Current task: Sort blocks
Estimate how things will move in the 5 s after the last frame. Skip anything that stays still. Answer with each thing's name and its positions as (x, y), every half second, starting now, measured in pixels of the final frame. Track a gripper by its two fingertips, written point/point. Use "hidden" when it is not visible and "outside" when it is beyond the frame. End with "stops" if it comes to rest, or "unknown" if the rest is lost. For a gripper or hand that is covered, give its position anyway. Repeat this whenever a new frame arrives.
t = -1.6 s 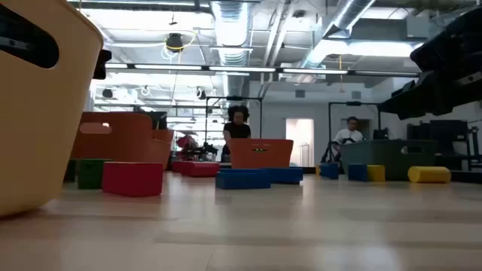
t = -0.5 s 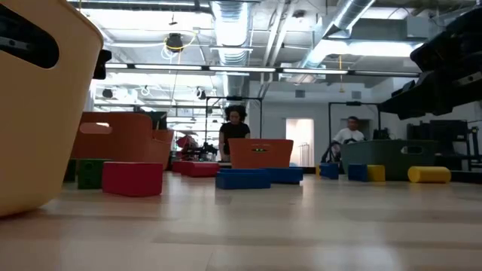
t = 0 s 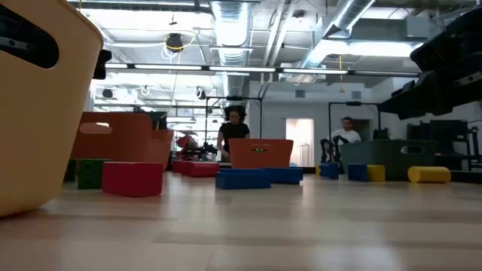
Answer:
robot's left gripper: (108, 62)/(108, 62) (108, 62)/(108, 62) (109, 59)/(108, 59) (109, 59)/(109, 58) (112, 60)/(112, 60) (122, 59)/(122, 59) (125, 60)/(125, 59) (160, 81)/(159, 79) (193, 94)/(185, 83) (118, 110)/(96, 105) (68, 135)/(55, 131)
robot's right gripper: (382, 111)/(379, 112) (382, 111)/(379, 112) (382, 111)/(379, 112) (373, 108)/(371, 109) (369, 104)/(368, 106) (367, 101)/(366, 104) (338, 68)/(338, 70) (311, 74)/(311, 79) (335, 68)/(336, 78) (329, 70)/(333, 77) (319, 67)/(323, 74)

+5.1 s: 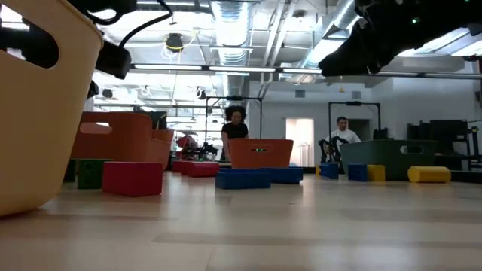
yellow plastic bin: (23, 105) (23, 105) (23, 105) (23, 105) (23, 105) (23, 105) (31, 107) (42, 108) (47, 108) stops
green block: (68, 170) (68, 170) (68, 170) (71, 165) (109, 117) (126, 77) (140, 90) (153, 115) (158, 128) hidden hidden
robot's left gripper: (67, 139)/(55, 138) (67, 157)/(56, 161) (68, 177)/(61, 181) (71, 178)/(67, 180) (120, 123)/(116, 123) (139, 72)/(139, 71) (137, 114)/(140, 114) (125, 154)/(128, 154) (138, 141)/(142, 143) (165, 103)/(166, 105) (149, 95)/(146, 95)
robot's right gripper: (319, 68)/(323, 75) (318, 68)/(321, 76) (317, 67)/(321, 75) (315, 67)/(319, 75) (315, 66)/(320, 76) (310, 69)/(316, 80) (296, 84)/(302, 93) (298, 79)/(303, 88) (298, 80)/(303, 89) (298, 86)/(304, 94) (298, 88)/(304, 95)

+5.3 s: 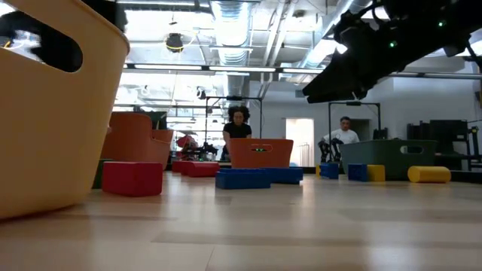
long green block: hidden hidden hidden hidden hidden (149, 77) (149, 93) (155, 117) (156, 131) hidden hidden
robot's left gripper: (94, 97)/(83, 98) (41, 113)/(21, 114) (41, 144)/(19, 144) (46, 162)/(12, 163) (35, 164)/(21, 164) (150, 84)/(147, 82) (155, 91)/(158, 89) (149, 111)/(154, 111) (147, 132)/(156, 132) (162, 104)/(170, 101) (184, 77)/(191, 73)
robot's right gripper: (303, 94)/(308, 102) (303, 93)/(308, 100) (302, 89)/(307, 97) (302, 89)/(307, 97) (302, 88)/(307, 96) (302, 74)/(305, 83) (297, 57)/(305, 70) (285, 17)/(290, 36) (284, 11)/(286, 33) (278, 52)/(287, 70) (316, 89)/(322, 100)

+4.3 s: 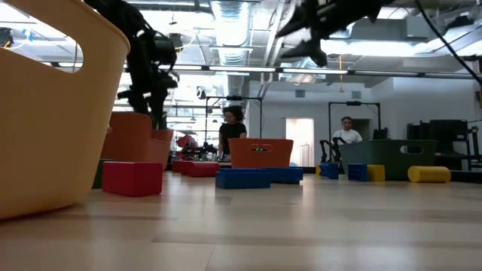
blue block: hidden hidden hidden hidden hidden hidden hidden hidden (391, 121) (382, 145) hidden
robot's left gripper: (150, 123)/(160, 121) (179, 79)/(186, 75) (185, 76)/(192, 71) (189, 73)/(196, 68) (190, 74)/(198, 67) (191, 62)/(199, 56) (189, 55)/(197, 49) (197, 53)/(203, 46) (203, 67)/(208, 60) stops
robot's right gripper: (274, 39)/(281, 59) (292, 69)/(302, 84) (341, 113)/(349, 123) outside/(480, 105) outside outside outside outside (374, 117)/(381, 119) (371, 149)/(380, 150) (358, 118)/(371, 122)

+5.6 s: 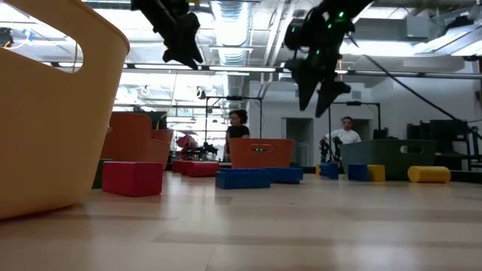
blue studded block: (329, 171) (329, 171) (329, 171) (328, 171) (330, 171) (332, 172) (331, 172) (330, 172) (332, 168) (347, 135) (370, 129)
robot's left gripper: (198, 70)/(202, 64) (192, 72)/(196, 65) (190, 73)/(193, 66) (191, 72)/(194, 66) (191, 72)/(194, 66) (191, 72)/(194, 66) (190, 73)/(193, 67) (185, 74)/(188, 68) (186, 74)/(189, 68) (192, 72)/(195, 66) (192, 72)/(196, 68)
robot's right gripper: (301, 112)/(317, 118) (307, 142)/(322, 145) (315, 155)/(332, 157) (323, 169)/(340, 169) (327, 168)/(332, 168) (320, 136)/(323, 137) (317, 152)/(327, 153) (330, 175)/(340, 174) (337, 177)/(341, 176) (332, 124)/(338, 126) (374, 134)/(381, 135)

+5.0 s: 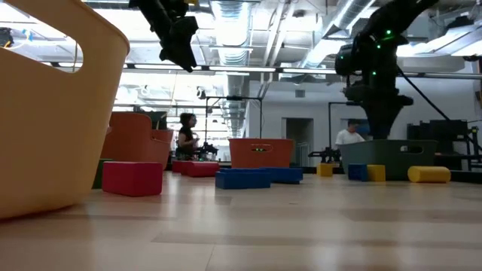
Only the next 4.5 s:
robot's left gripper: (192, 72)/(196, 68) (192, 72)/(196, 68) (192, 72)/(196, 68) (192, 72)/(196, 68) (193, 72)/(198, 68) (205, 63)/(212, 57) (208, 94)/(210, 85) (197, 126)/(196, 119) (199, 146)/(204, 142) (193, 163)/(203, 160)
robot's right gripper: (374, 135)/(381, 136) (365, 142)/(377, 144) (337, 108)/(347, 114) (336, 97)/(343, 105) (328, 92)/(334, 101) (340, 90)/(344, 100) (372, 87)/(376, 99) (367, 82)/(370, 93) stops

